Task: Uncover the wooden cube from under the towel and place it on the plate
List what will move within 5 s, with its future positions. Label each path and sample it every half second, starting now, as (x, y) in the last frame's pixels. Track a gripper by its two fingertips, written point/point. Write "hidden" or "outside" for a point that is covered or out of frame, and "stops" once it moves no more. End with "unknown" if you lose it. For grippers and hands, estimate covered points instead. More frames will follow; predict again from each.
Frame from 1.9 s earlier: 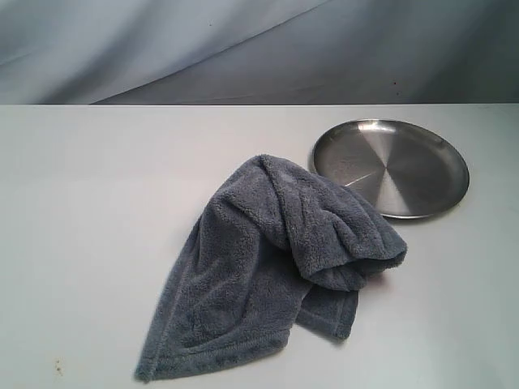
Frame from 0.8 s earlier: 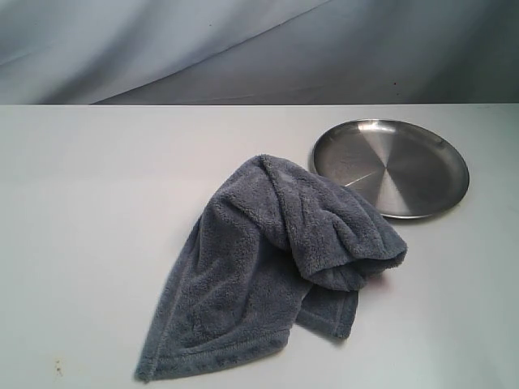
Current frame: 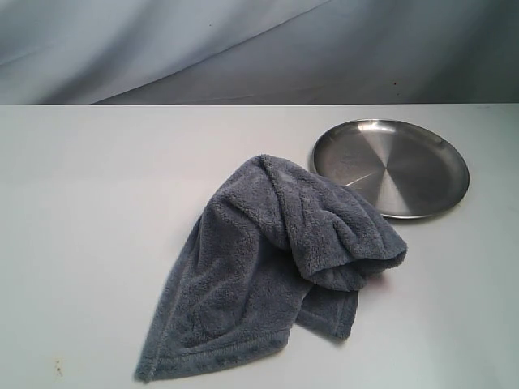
robot's right gripper: outside outside outside (467, 268)/(467, 268) (304, 237)/(304, 237) (346, 209)/(346, 209) (389, 160)/(389, 160) (326, 133)/(326, 133) (234, 153)/(234, 153) (182, 238)/(182, 238) (293, 314)/(293, 314)

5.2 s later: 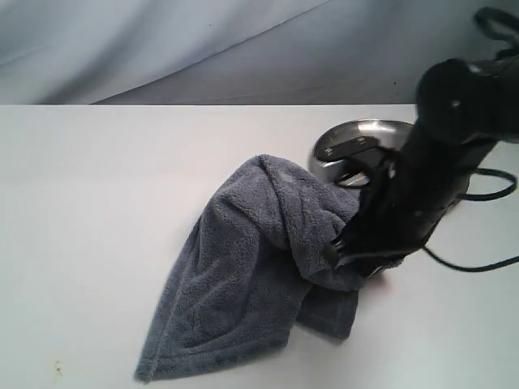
robot's right gripper: (356, 274)/(356, 274) (384, 217)/(384, 217) (338, 140)/(338, 140) (255, 138)/(255, 138) (171, 222)/(171, 222) (228, 326)/(228, 326) (366, 267)/(366, 267) (369, 198)/(369, 198) (317, 139)/(317, 139) (217, 175)/(217, 175) (197, 275)/(197, 275)

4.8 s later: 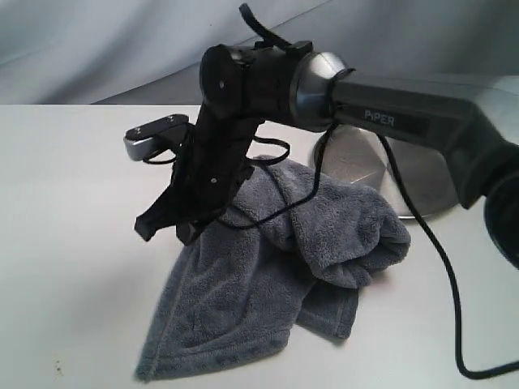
gray towel: (268, 267) (268, 267) (268, 267) (268, 267) (277, 267) (284, 271) (290, 275) (294, 277) (294, 277) (297, 282) (305, 294)
robot's right gripper: (183, 238)/(183, 238) (320, 259)/(320, 259) (287, 173)/(332, 159) (268, 185)/(301, 170) (308, 230)/(311, 229) (331, 284)/(333, 283) (314, 290)/(356, 272) (276, 186)/(321, 170) (261, 209)/(295, 189) (289, 229)/(289, 229) (340, 296)/(340, 296)

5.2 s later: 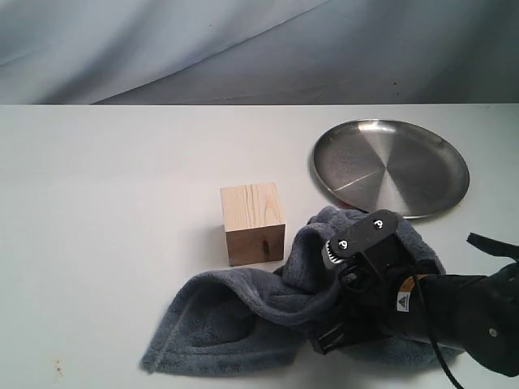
robot's right gripper: (339, 300)/(339, 300) (332, 242)/(347, 235) (314, 231)/(328, 225) (325, 260)/(335, 255) (272, 180)/(310, 170) (241, 205)/(288, 194) (212, 188)/(273, 180) (208, 190)/(272, 182) (213, 203)/(276, 190) (216, 223)/(277, 206) (219, 231)/(273, 216)

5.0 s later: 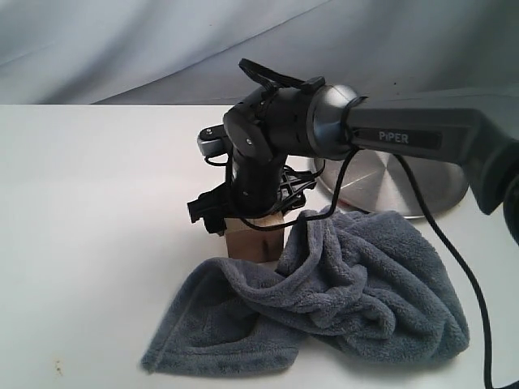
wooden cube: (253, 224) (255, 220) (293, 203) (387, 168) (384, 162) stops
robot's right gripper: (219, 231)/(273, 216) (220, 226)/(272, 210) (236, 191)/(289, 177) (348, 160)/(403, 152) (361, 156)/(410, 154) (352, 154)/(407, 153) (347, 111)/(409, 101) (410, 53)/(483, 38) outside outside outside

